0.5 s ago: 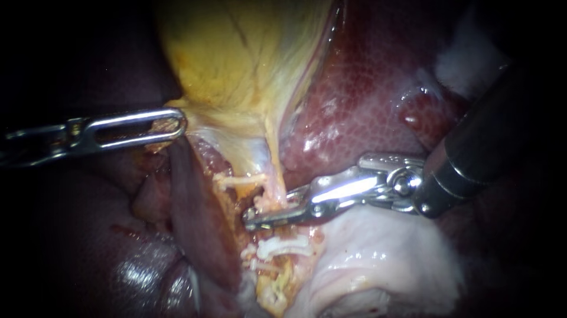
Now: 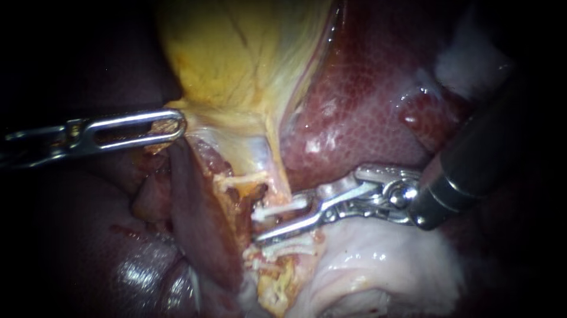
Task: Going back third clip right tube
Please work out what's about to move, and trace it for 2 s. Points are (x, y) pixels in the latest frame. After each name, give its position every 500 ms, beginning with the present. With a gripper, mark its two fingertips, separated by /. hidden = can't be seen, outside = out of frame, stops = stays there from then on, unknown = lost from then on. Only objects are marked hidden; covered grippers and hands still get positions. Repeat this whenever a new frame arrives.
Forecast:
white surgical clip: (280, 209) (282, 194) (276, 195) (283, 196) (290, 197)
yellow gallbladder: (246, 69) (246, 69) (246, 69) (252, 70) (258, 71)
left gripper: (185, 122)/(183, 127) (184, 124)/(182, 129) (184, 125)/(182, 130) (210, 135)/(207, 141) (235, 145)/(232, 152)
right gripper: (258, 208)/(255, 240) (268, 186)/(263, 222) (291, 178)/(302, 221) (322, 167)/(331, 215) (352, 155)/(359, 210)

